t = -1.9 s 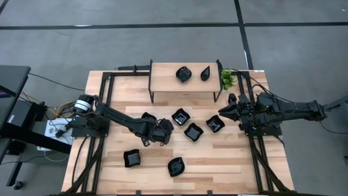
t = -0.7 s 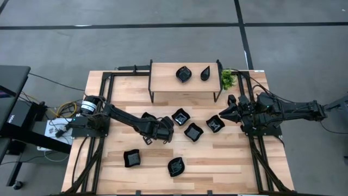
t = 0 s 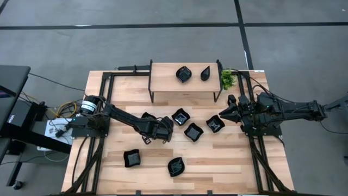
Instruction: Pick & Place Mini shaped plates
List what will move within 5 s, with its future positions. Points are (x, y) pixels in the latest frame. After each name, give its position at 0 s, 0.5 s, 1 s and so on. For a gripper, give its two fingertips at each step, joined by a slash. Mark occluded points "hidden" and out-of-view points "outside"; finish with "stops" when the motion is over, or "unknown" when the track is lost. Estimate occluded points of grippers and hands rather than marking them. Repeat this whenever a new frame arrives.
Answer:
black leaf-shaped mini plate: (165, 128) (165, 128) (165, 128) (166, 128) (167, 127) (169, 115) (173, 85) (184, 67) (186, 65) (185, 65) (184, 66)
robot's left gripper: (161, 132)/(164, 130) (161, 130)/(164, 128) (161, 130)/(163, 129) (162, 130)/(162, 129) (162, 130)/(162, 130) (162, 128)/(162, 128) (172, 84)/(172, 84) (177, 71)/(177, 71) (184, 68)/(184, 68) (180, 69)/(180, 69) (179, 73)/(179, 73)

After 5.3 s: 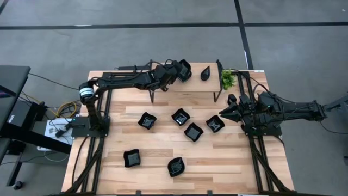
robot's left gripper: (178, 73)/(178, 73) (179, 75)/(179, 75) (179, 75)/(179, 75) (180, 75)/(180, 75) (179, 76)/(180, 75) (179, 76)/(181, 74) (180, 77)/(182, 75) (178, 78)/(180, 76) (177, 76)/(179, 74) (176, 77)/(178, 76) (174, 83)/(176, 83)

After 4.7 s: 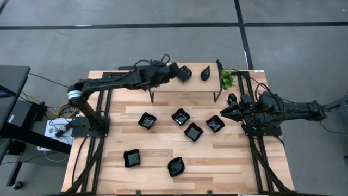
robot's left gripper: (174, 74)/(177, 72) (168, 90)/(171, 91) (160, 108)/(161, 110) (149, 120)/(150, 123) (149, 132)/(149, 135) (147, 138)/(146, 141) stops
robot's right gripper: (221, 115)/(219, 113) (223, 123)/(222, 121) (211, 138)/(210, 136) (199, 164)/(198, 162) (181, 179)/(181, 177) (184, 174)/(185, 173) (190, 168)/(191, 167) (182, 164)/(184, 163) (182, 168)/(184, 165) stops

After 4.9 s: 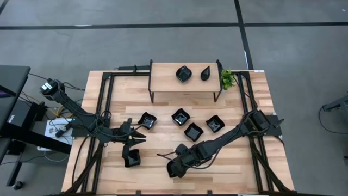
black leaf-shaped mini plate: (175, 168) (175, 168) (175, 168) (175, 168) (176, 168) (177, 168) (176, 154) (182, 117) (186, 84) (184, 75) (183, 73)
robot's left gripper: (146, 138)/(146, 141) (146, 138)/(146, 141) (146, 138)/(146, 141) (146, 138)/(146, 141) (146, 138)/(146, 141) (147, 138)/(146, 141) (147, 138)/(146, 141) (147, 137)/(146, 141) (154, 126)/(153, 129) (149, 124)/(148, 127) (149, 124)/(148, 127)
robot's right gripper: (179, 167)/(182, 164) (180, 167)/(183, 164) (179, 167)/(182, 164) (180, 168)/(182, 165) (181, 167)/(182, 165) (181, 165)/(181, 165) (179, 154)/(179, 154) (189, 108)/(189, 108) (192, 77)/(192, 77) (189, 70)/(189, 70) (188, 69)/(188, 69)

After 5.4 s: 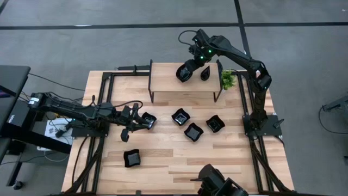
robot's right gripper: (189, 69)/(189, 69) (188, 68)/(189, 68) (188, 68)/(189, 67) (190, 72)/(193, 70) (195, 79)/(196, 76) (213, 107)/(215, 104) (223, 121)/(226, 119) (219, 123)/(221, 121) stops

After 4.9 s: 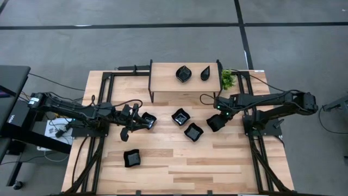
black wavy square mini plate: (215, 123) (198, 107) (181, 90) (169, 78) (165, 73) (165, 74) (165, 74) stops
robot's right gripper: (219, 121)/(219, 121) (218, 115)/(218, 115) (195, 91)/(195, 91) (171, 69)/(171, 69) (170, 70)/(170, 70) (170, 71)/(170, 71) (168, 69)/(168, 69) (168, 71)/(168, 71) (168, 71)/(168, 70) (168, 74)/(168, 73) (168, 89)/(168, 89)

